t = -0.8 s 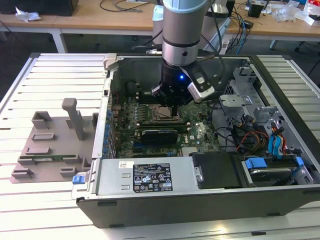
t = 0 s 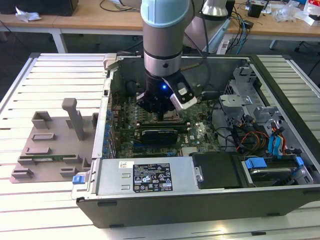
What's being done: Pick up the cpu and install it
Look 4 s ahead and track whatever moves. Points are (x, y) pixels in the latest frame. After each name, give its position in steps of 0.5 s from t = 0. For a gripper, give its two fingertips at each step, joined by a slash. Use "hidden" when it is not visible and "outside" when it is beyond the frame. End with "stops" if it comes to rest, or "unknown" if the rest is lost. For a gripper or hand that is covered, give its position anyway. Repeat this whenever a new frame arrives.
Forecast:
gripper: (161, 118)/(161, 118) (160, 121)/(159, 121) (154, 123)/(154, 123) (152, 124)/(152, 124) (152, 123)/(151, 123) (151, 123)/(151, 123) (151, 122)/(151, 122) (151, 121)/(151, 121) (153, 119)/(153, 119)

